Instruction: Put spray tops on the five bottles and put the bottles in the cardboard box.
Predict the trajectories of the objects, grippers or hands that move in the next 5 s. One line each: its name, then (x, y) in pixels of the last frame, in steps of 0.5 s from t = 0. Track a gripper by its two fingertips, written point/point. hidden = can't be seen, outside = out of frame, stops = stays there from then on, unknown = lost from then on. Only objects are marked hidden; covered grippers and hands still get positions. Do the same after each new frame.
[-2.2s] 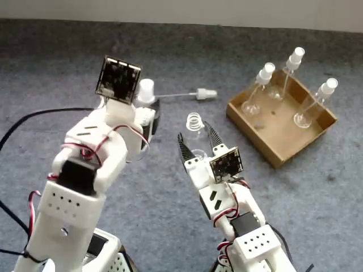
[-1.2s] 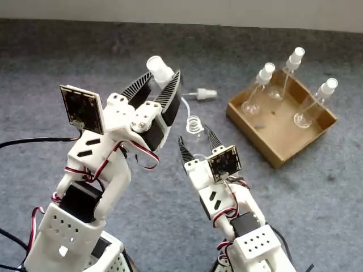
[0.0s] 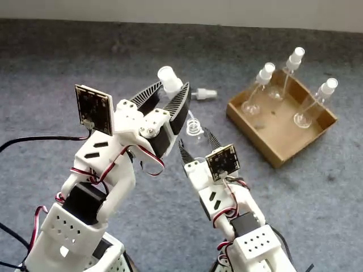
white spray top with tube: (175, 88) (180, 107) (186, 115) (185, 118) (185, 118) (185, 120) (184, 124) (185, 123) (188, 120) (188, 125) (189, 127)
left gripper: (162, 82)/(188, 83) (169, 100)/(192, 103) (177, 108)/(199, 113) (176, 112)/(198, 117) (176, 113)/(198, 117) (177, 116)/(197, 118) (175, 120)/(196, 122) (177, 118)/(198, 122) (180, 115)/(201, 119) (180, 120)/(201, 124) (180, 122)/(201, 127)

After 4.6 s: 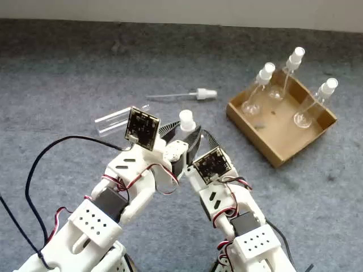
white spray top with tube: (188, 126) (189, 128) (189, 130) (191, 133) (193, 135) (194, 136) (193, 135) (191, 135) (197, 141) (199, 145) (209, 144)
clear plastic bottle: (196, 147) (197, 147) (197, 147) (197, 147) (196, 148) (197, 152) (197, 150) (196, 149) (199, 152) (199, 152) (208, 151)
left gripper: (180, 121)/(201, 126) (180, 122)/(201, 127) (180, 123)/(202, 129) (182, 125)/(203, 132) (185, 127)/(204, 135) (187, 129)/(206, 137) (185, 127)/(205, 136) (182, 126)/(204, 135) (189, 132)/(211, 141) (192, 135)/(213, 146) (185, 138)/(210, 152)
right gripper: (181, 142)/(202, 130) (181, 142)/(202, 129) (181, 142)/(202, 129) (181, 143)/(202, 129) (181, 144)/(202, 129) (183, 147)/(206, 138) (180, 146)/(203, 133) (178, 144)/(201, 129) (182, 147)/(205, 132) (182, 149)/(204, 133) (191, 144)/(214, 130)

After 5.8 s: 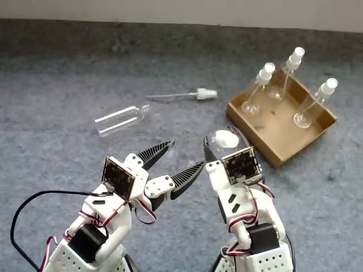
white spray top with tube: (225, 141) (230, 112) (223, 92) (268, 79) (296, 95) (291, 101) (289, 100) (287, 99) (287, 97) (290, 95) (291, 91)
clear plastic bottle: (223, 148) (226, 126) (218, 108) (258, 96) (284, 110) (281, 115) (280, 115) (279, 115) (280, 112) (282, 110) (283, 107)
left gripper: (174, 141)/(204, 162) (172, 142)/(181, 148) (191, 147)/(197, 151) stops
right gripper: (205, 137)/(229, 126) (210, 120)/(235, 112) (205, 103)/(230, 95) (246, 87)/(272, 86) (276, 95)/(300, 99) (275, 97)/(299, 100) (273, 98)/(297, 101) (270, 99)/(295, 101) (270, 96)/(295, 99) (273, 95)/(297, 97) (275, 90)/(299, 94)

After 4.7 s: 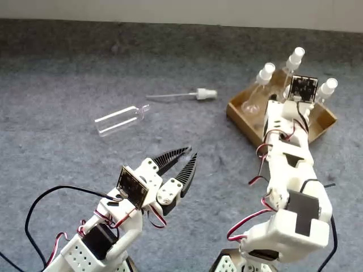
white spray top with tube: (291, 94) (292, 90) (292, 90) (293, 90) (295, 89) (297, 89) stops
clear bottle with white spray top: (258, 91) (258, 91) (259, 91) (259, 91) (258, 91) (258, 91) (258, 91) (258, 91) (258, 91) (252, 91) (243, 100)
clear bottle with white spray top: (315, 104) (315, 104) (315, 104) (317, 104) (321, 105) (322, 108) stops
left gripper: (191, 148)/(197, 153) (191, 148)/(197, 153) (189, 146)/(195, 151) (187, 144)/(193, 150) (187, 144)/(193, 150) (187, 144)/(193, 150) (187, 144)/(193, 150) (187, 144)/(193, 150) (176, 138)/(183, 142) (128, 120)/(137, 122) (65, 135)/(74, 132)
right gripper: (274, 94)/(298, 97) (276, 88)/(299, 92) (277, 89)/(301, 93) (276, 90)/(306, 95) (276, 92)/(312, 98) (277, 91)/(313, 98) (279, 86)/(314, 92) (281, 77)/(316, 83) (277, 65)/(314, 70) (246, 65)/(283, 63) (182, 84)/(216, 73)

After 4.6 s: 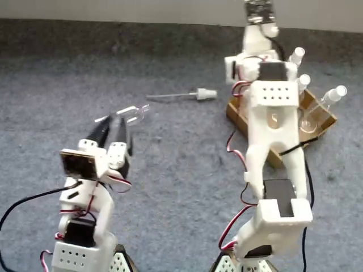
clear bottle with white spray top: (250, 92) (241, 102) hidden (242, 103) stops
left gripper: (111, 115)/(122, 117) (53, 141)/(62, 136) (53, 147)/(61, 142) (53, 149)/(61, 145) (53, 147)/(61, 143) (55, 144)/(63, 140) stops
right gripper: (234, 66)/(271, 62) (168, 89)/(202, 76) (174, 86)/(207, 74) (160, 93)/(191, 77) (131, 113)/(157, 93) (108, 123)/(126, 97) (97, 126)/(109, 96) (100, 132)/(112, 105) (103, 134)/(116, 110) (133, 119)/(154, 88) (133, 120)/(153, 84)

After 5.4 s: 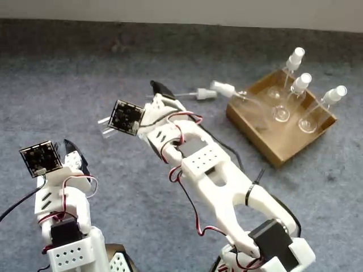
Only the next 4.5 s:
clear plastic bottle: (124, 121) (124, 121) hidden hidden hidden hidden (142, 67) (158, 55) (185, 35) (233, 33)
right gripper: (134, 121)/(151, 81) (126, 129)/(140, 91) (115, 128)/(120, 94) (113, 128)/(114, 100) (119, 120)/(122, 97) (129, 106)/(134, 81) (138, 91)/(147, 66) (152, 72)/(171, 42) (170, 49)/(204, 13) (211, 36)/(258, 3)

